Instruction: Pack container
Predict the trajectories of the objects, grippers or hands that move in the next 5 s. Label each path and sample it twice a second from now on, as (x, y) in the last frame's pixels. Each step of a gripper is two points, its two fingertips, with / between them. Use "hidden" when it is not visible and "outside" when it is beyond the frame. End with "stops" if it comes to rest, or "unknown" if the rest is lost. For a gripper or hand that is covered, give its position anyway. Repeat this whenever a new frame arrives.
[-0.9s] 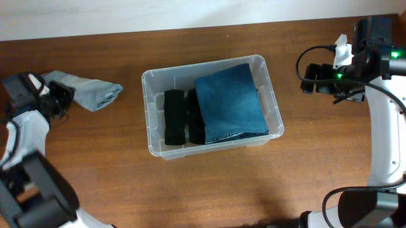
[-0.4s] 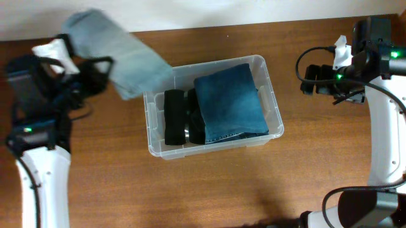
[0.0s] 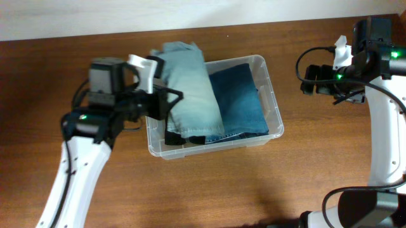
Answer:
light blue folded jeans: (188, 92) (191, 100) (183, 103) (176, 105) (172, 105) (172, 106) (172, 110) stops
robot's left gripper: (179, 93)/(182, 94) (175, 104)/(178, 105) (164, 109)/(168, 109) (154, 110)/(169, 111) (137, 65)/(166, 68) (166, 68)/(178, 70) (161, 77)/(180, 79) (86, 65)/(123, 61) (63, 96)/(100, 87) (59, 142)/(102, 132) (79, 184)/(118, 174)
robot's right gripper: (302, 88)/(336, 94) (302, 88)/(336, 94) (302, 88)/(336, 94) (302, 88)/(336, 94) (302, 88)/(335, 94) (302, 88)/(335, 94) (302, 88)/(335, 95) (273, 71)/(306, 68) (272, 71)/(306, 66) (289, 122)/(328, 114) (288, 156)/(325, 148)

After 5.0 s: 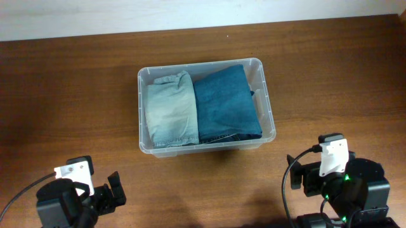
robot's left gripper: (79, 184)/(118, 174) (79, 184)/(118, 174) (79, 184)/(118, 174) (79, 184)/(118, 174) (79, 184)/(118, 174) (83, 179)/(120, 170) (88, 145)/(126, 143) (89, 147)/(125, 144) (98, 150)/(132, 147) stops
robot's right gripper: (288, 157)/(325, 149) (293, 158)/(332, 150) (278, 133)/(314, 124) (275, 138)/(308, 131) stops

